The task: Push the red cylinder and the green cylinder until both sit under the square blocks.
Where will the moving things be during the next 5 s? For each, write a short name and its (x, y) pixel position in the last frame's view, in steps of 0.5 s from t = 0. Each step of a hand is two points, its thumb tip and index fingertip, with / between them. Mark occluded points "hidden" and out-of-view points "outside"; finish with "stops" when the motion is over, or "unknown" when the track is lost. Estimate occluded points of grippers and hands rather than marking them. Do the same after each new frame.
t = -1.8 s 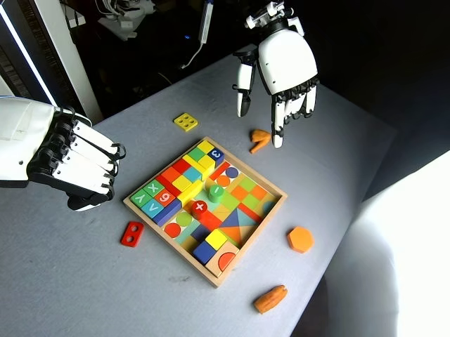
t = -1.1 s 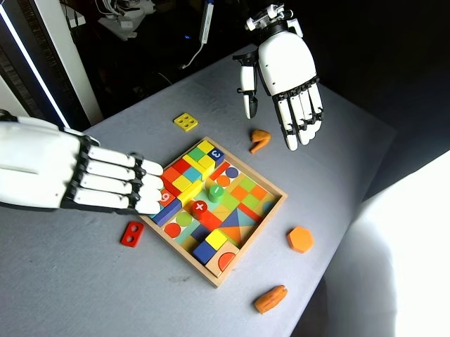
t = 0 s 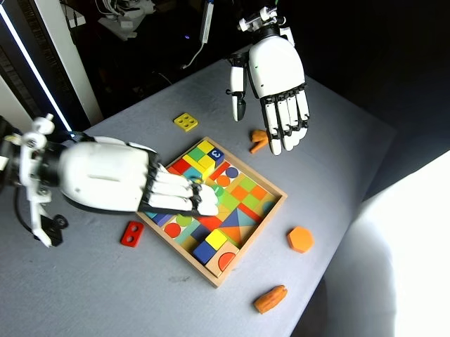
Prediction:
left robot hand: (172, 177)/(213, 192) (199, 171)/(243, 194) (209, 173)/(247, 197) (205, 176)/(243, 202) (198, 181)/(236, 207) (187, 187)/(225, 214) (178, 190)/(216, 218) (171, 191)/(209, 219) (165, 193)/(203, 220) (167, 192)/(205, 221) (189, 174)/(231, 200)
right robot hand: (238, 120)/(277, 154) (239, 120)/(278, 154) (250, 119)/(285, 152) (251, 118)/(290, 151) (245, 114)/(284, 147) (239, 111)/(277, 145) (236, 111)/(274, 145) (234, 111)/(271, 146) (237, 112)/(274, 146) (224, 117)/(275, 149) (225, 125)/(274, 157)

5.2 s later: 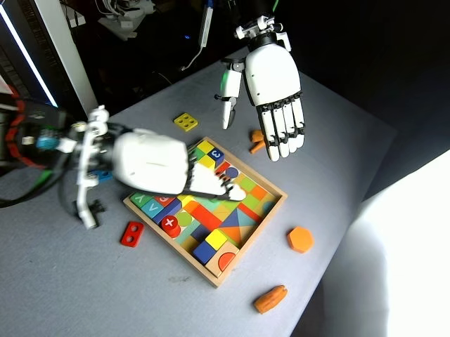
green cylinder with minus sign: hidden (216, 194) hidden hidden hidden hidden hidden (187, 212) hidden hidden hidden
left robot hand: (198, 166)/(241, 191) (224, 161)/(263, 185) (221, 169)/(256, 194) (220, 169)/(252, 192) (208, 173)/(239, 196) (193, 177)/(224, 201) (183, 180)/(214, 206) (189, 179)/(221, 206) (187, 181)/(220, 208) stops
right robot hand: (225, 128)/(274, 161) (212, 119)/(263, 154) (225, 119)/(271, 152) (229, 118)/(273, 151) stops

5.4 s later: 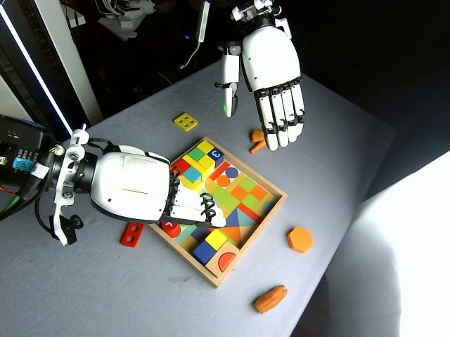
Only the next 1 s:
left robot hand: (184, 183)/(220, 213) (167, 183)/(198, 207) (150, 183)/(176, 200)
right robot hand: (229, 117)/(274, 150) (224, 115)/(269, 148) (219, 113)/(264, 147)

